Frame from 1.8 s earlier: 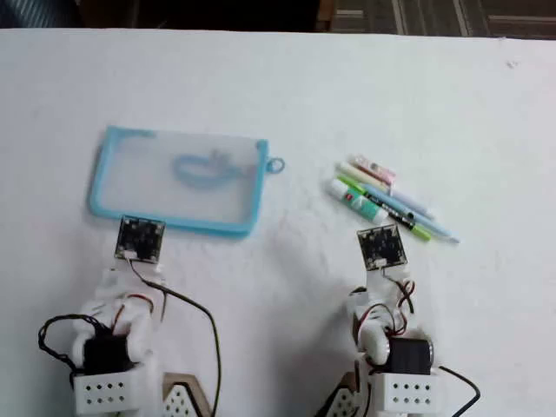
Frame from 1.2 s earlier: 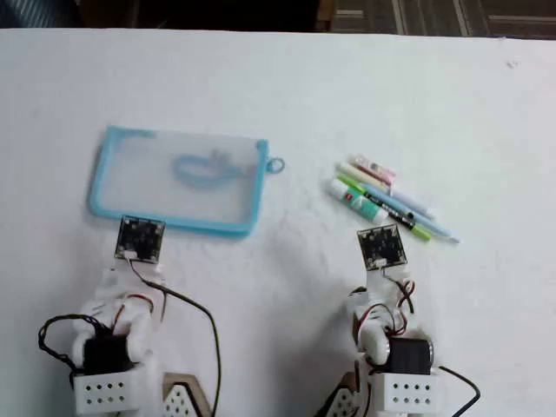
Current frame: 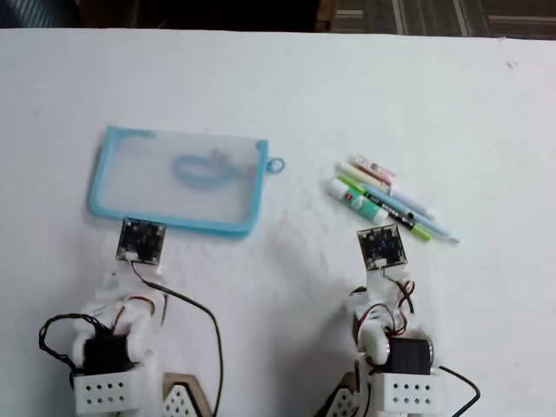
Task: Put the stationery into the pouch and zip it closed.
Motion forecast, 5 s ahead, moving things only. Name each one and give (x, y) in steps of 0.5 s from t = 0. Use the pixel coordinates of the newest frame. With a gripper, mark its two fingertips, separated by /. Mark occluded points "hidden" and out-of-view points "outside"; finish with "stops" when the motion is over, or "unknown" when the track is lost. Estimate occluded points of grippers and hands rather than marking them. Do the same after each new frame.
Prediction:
right gripper: (362, 288)/(372, 287) (362, 288)/(372, 287) (362, 288)/(372, 287) (362, 288)/(372, 287) (362, 288)/(372, 287) (362, 288)/(372, 287) (363, 285)/(372, 284) (364, 281)/(373, 280) (348, 268)/(358, 266) (322, 250)/(331, 245) (295, 232)/(305, 225)

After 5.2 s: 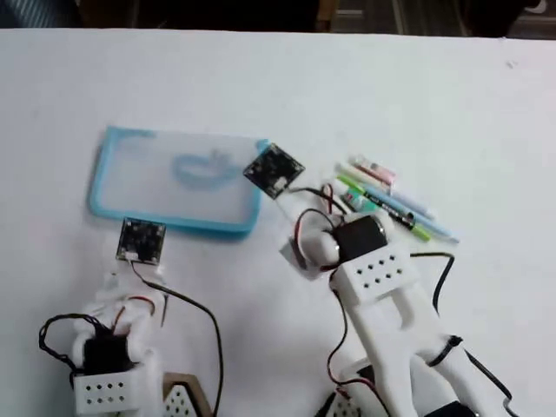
translucent blue zipper pouch: (179, 181) (179, 181) (179, 181) (178, 182) (177, 180) (172, 171) (169, 174) (198, 187) (193, 193) (193, 193) (191, 188)
left gripper: (147, 285)/(154, 287) (147, 285)/(154, 287) (144, 281)/(173, 277) (139, 278)/(182, 277) (139, 278)/(175, 275) (139, 278)/(175, 275) (115, 245)/(163, 240) (72, 194)/(131, 182) (69, 121)/(129, 119) (143, 130)/(190, 143) (172, 127)/(193, 132)
right gripper: (293, 240)/(304, 230) (290, 230)/(306, 216) (274, 198)/(295, 180) (264, 172)/(281, 155) (264, 160)/(272, 154) (256, 133)/(264, 127) (224, 132)/(233, 123) (211, 158)/(220, 148) (206, 170)/(215, 159) (206, 170)/(215, 159) (211, 160)/(220, 149)

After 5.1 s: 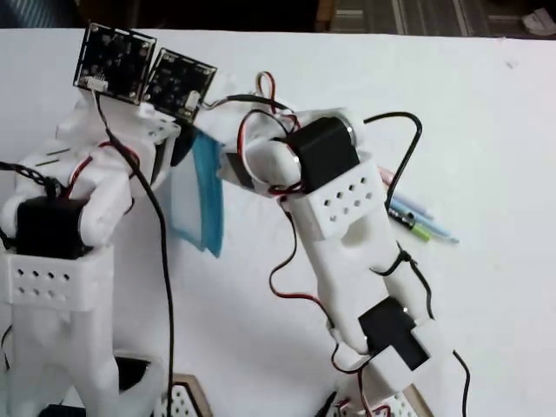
translucent blue zipper pouch: (191, 187) (143, 185) (131, 188) (124, 189) (123, 189) (122, 189) (122, 188) (122, 187) (122, 180) (124, 178) (125, 175)
left gripper: (178, 126)/(194, 130) (103, 123)/(113, 125) (78, 128)/(86, 131) (63, 132)/(70, 135) (63, 132)/(70, 135) (63, 132)/(70, 135) (64, 130)/(72, 133) (65, 128)/(74, 131) (68, 121)/(77, 124) (75, 118)/(84, 120) (84, 116)/(93, 119)
right gripper: (212, 158)/(222, 147) (206, 171)/(228, 143) (186, 182)/(210, 153) (173, 188)/(199, 159) (170, 186)/(196, 162) (166, 185)/(193, 165) (164, 158)/(185, 141) (162, 132)/(176, 117) (180, 108)/(189, 96) (236, 82)/(246, 69) (271, 51)/(283, 37)

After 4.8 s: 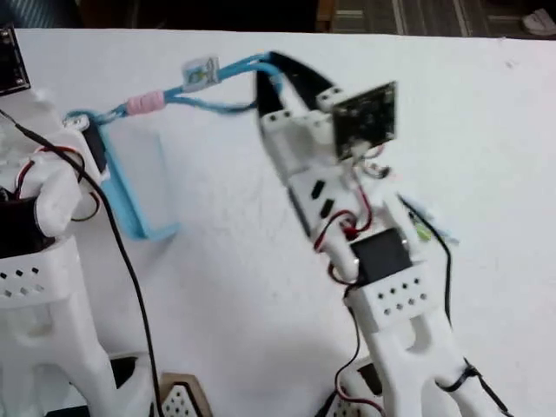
translucent blue zipper pouch: (124, 176) (127, 173) hidden (367, 135) (306, 228) (251, 248) (241, 218) (243, 215) (249, 215) (213, 109) (185, 152)
green and white glue stick: hidden hidden (357, 202) (345, 215) (330, 237) (325, 244) (326, 240) (329, 236) stops
green and black marker: (384, 208) hidden (384, 208) (377, 215) (374, 219) hidden hidden hidden (375, 217) (375, 217) hidden
left gripper: (81, 116)/(89, 119) (88, 116)/(98, 118) (77, 126)/(86, 128) (67, 136)/(75, 138) (37, 141)/(50, 144) (34, 170)/(51, 178) (86, 182)/(125, 189) (144, 180)/(202, 180) (187, 189)/(212, 200) (139, 123)/(162, 122) (157, 138)/(167, 143)
right gripper: (261, 66)/(271, 52) (286, 28)/(301, 15) outside outside outside (240, 3)/(259, 0) (254, 17)/(271, 9) (286, 36)/(298, 25) (330, 24)/(342, 16) (337, 29)/(350, 21) (322, 155)/(336, 144)

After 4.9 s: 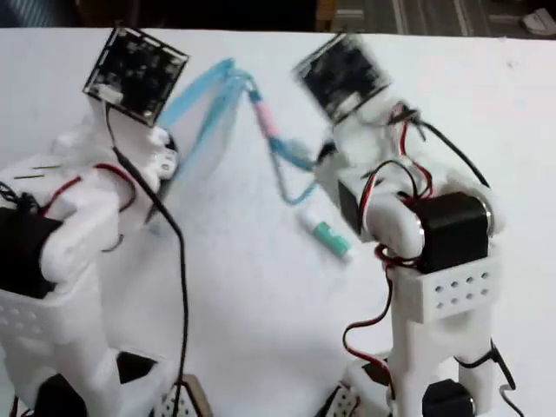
translucent blue zipper pouch: (187, 148) (177, 183) (170, 211) (170, 221) stops
green and white glue stick: (329, 236) (329, 236) (329, 236) hidden (327, 190) (283, 126) (216, 113) hidden hidden hidden hidden
left gripper: (158, 133)/(169, 137) (151, 174)/(161, 180) (145, 204)/(154, 211) (145, 206)/(154, 212) (145, 208)/(155, 215) (145, 207)/(155, 214) (146, 205)/(156, 211) (148, 201)/(157, 206) (149, 197)/(159, 202) stops
right gripper: (322, 149)/(336, 139) (317, 195)/(338, 179) (312, 233)/(339, 213) (315, 241)/(338, 225) (313, 185)/(337, 177) (265, 111)/(297, 112) (196, 101)/(231, 104) (183, 127)/(219, 123) (170, 154)/(206, 143) (243, 152)/(279, 142) (340, 171)/(372, 158)

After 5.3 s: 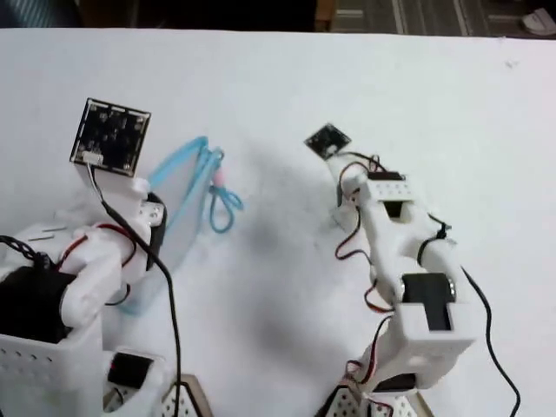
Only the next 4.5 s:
green and black marker: hidden hidden hidden hidden (367, 219) (358, 227) (347, 235) (347, 235) (347, 235) hidden
light blue pen: hidden hidden hidden hidden (395, 221) (387, 221) hidden hidden (350, 115) (265, 83)
cream and lavender pen: hidden hidden hidden hidden (385, 195) (375, 193) (368, 191) (368, 190) (366, 187) hidden
right gripper: (347, 214)/(376, 190) (347, 201)/(378, 179) (345, 191)/(375, 170) (353, 195)/(381, 175) (361, 200)/(387, 180) (352, 202)/(373, 185) (352, 170)/(363, 162) (352, 126)/(364, 120) (348, 87)/(361, 84) (281, 45)/(298, 36)

